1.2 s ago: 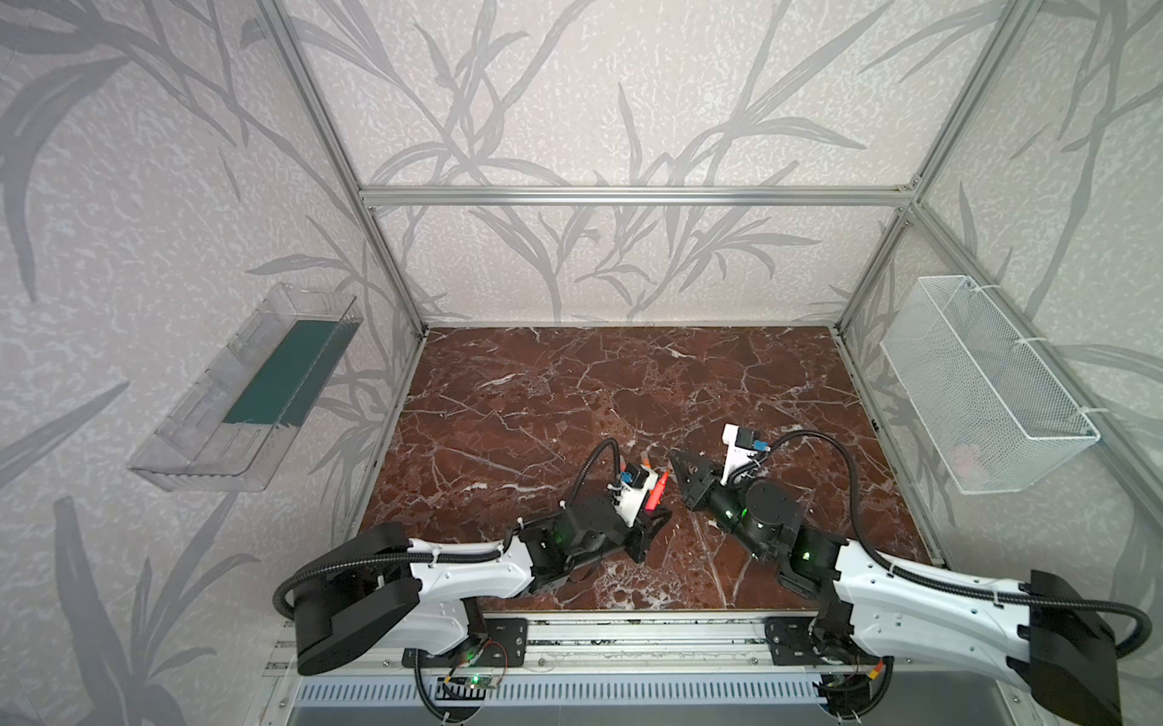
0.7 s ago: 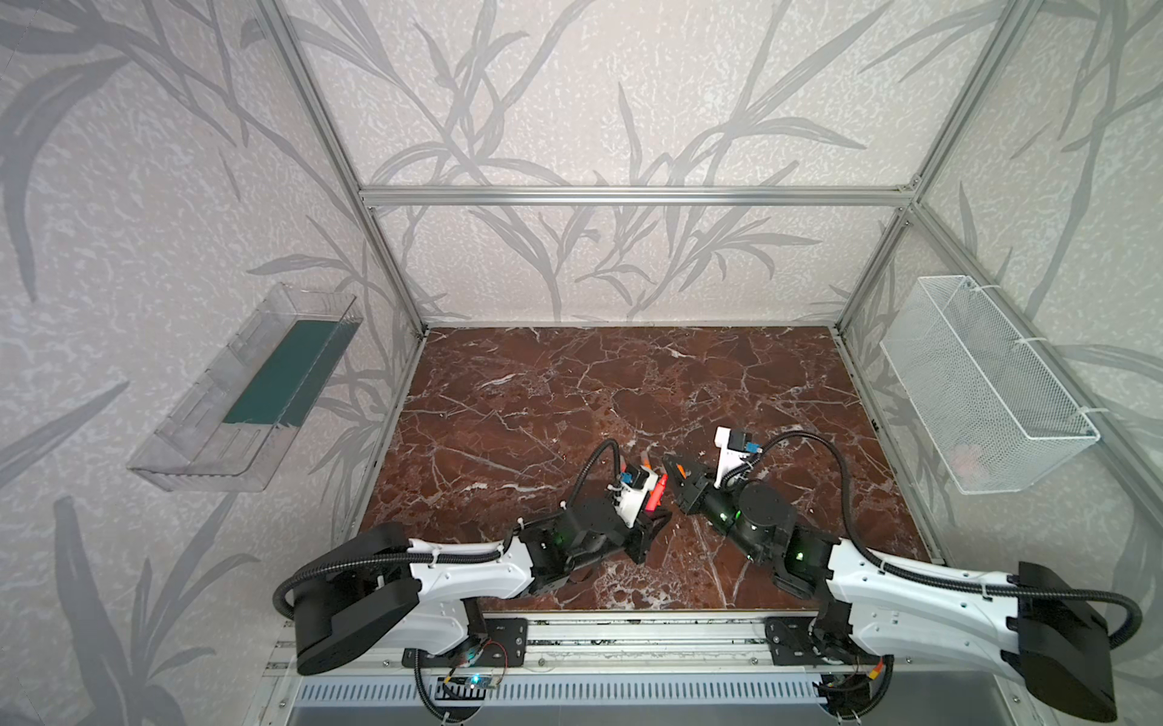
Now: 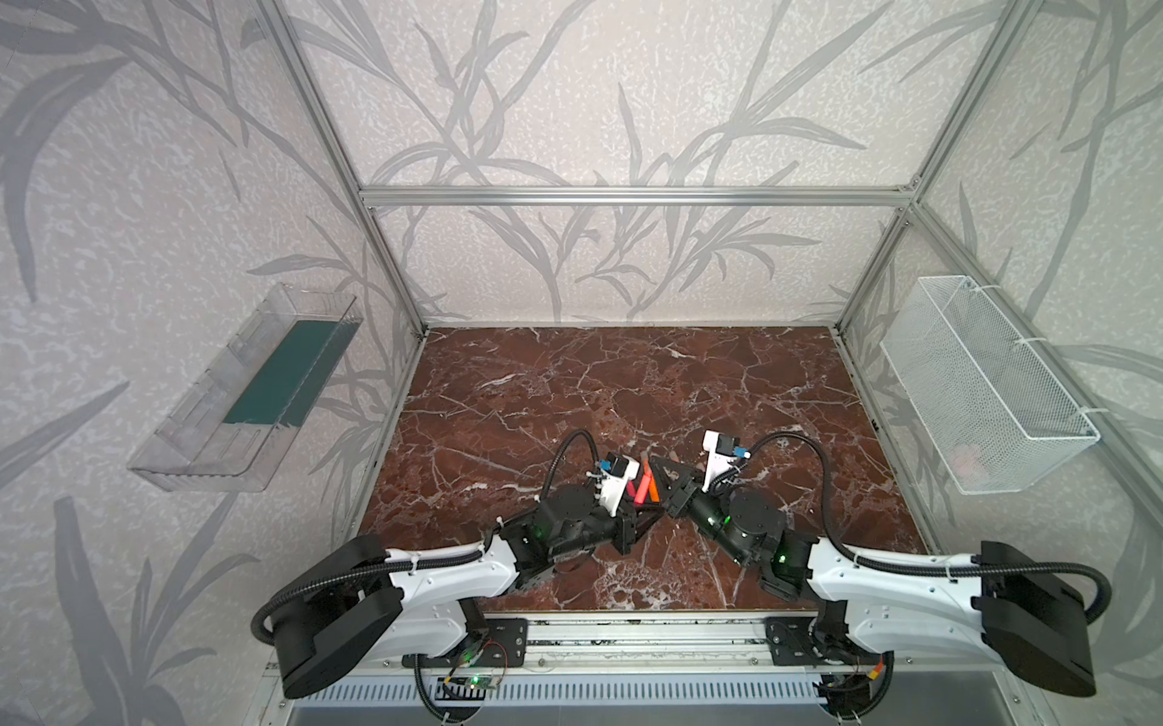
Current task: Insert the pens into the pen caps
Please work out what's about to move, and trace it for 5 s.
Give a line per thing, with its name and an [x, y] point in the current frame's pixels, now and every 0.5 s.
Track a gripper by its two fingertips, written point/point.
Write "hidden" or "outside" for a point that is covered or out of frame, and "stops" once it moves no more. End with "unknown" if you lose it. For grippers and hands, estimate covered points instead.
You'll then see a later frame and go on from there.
pink pen: [642, 492] [638, 492] [640, 485] [638, 489] [633, 491] [621, 488] [609, 484] [609, 479] [616, 473] [624, 470] [647, 479]
left gripper: [660, 514]/[651, 503] [658, 511]/[649, 500] [660, 506]/[651, 497] [657, 509]/[646, 500] [651, 509]/[639, 500] [637, 506]/[626, 497] [625, 502]/[615, 492] stops
right gripper: [649, 466]/[658, 457] [645, 467]/[655, 459] [661, 470]/[674, 456] [645, 456]/[654, 446] [634, 452]/[643, 443] [625, 451]/[634, 442] [616, 447]/[625, 436] [614, 447]/[623, 436] [614, 470]/[624, 460] [616, 487]/[626, 478] [640, 484]/[651, 476]

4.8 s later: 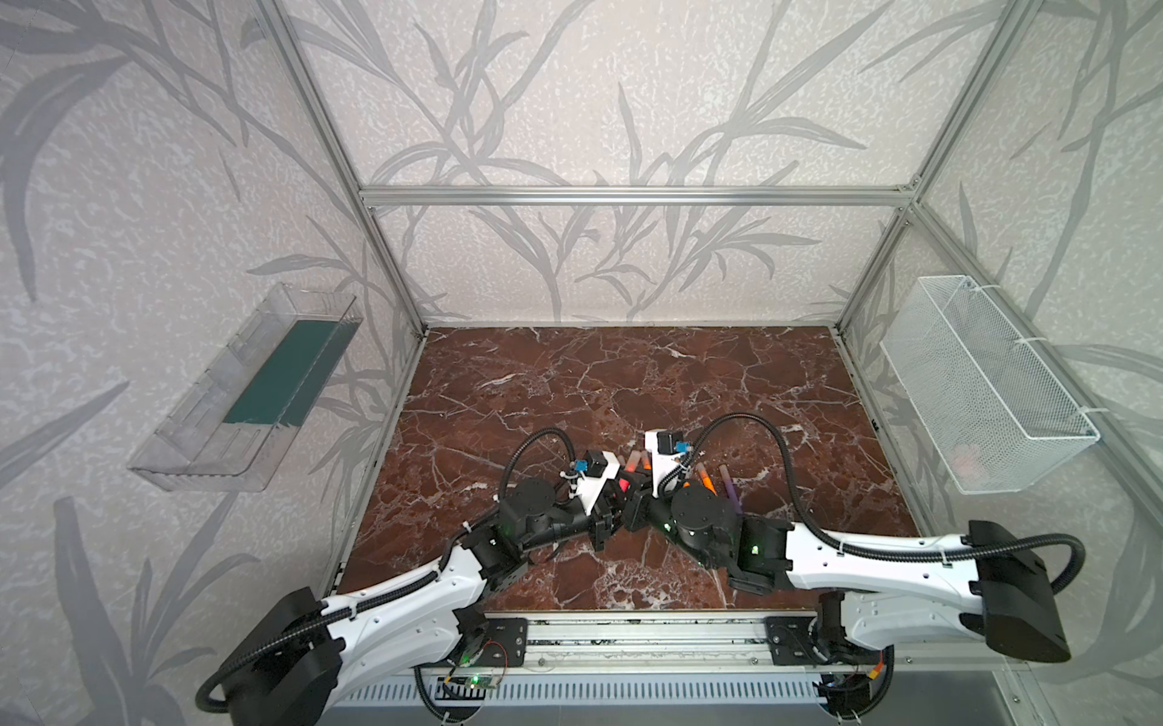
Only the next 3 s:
pink pen: [627, 474] [687, 490] [671, 501] [677, 499] stops
translucent pink pen cap: [634, 457] hidden hidden hidden hidden hidden [672, 472]
left gripper: [627, 501]/[616, 488] [623, 495]/[609, 494] [571, 477]/[565, 456] [551, 470]/[544, 447] [534, 457]/[526, 437] [516, 444]/[508, 427] [507, 437]/[498, 421]
right gripper: [620, 485]/[631, 476] [680, 483]/[691, 477] [651, 483]/[663, 481] [661, 485]/[673, 480] [694, 471]/[702, 462] [727, 457]/[731, 443] [745, 450]/[747, 434]

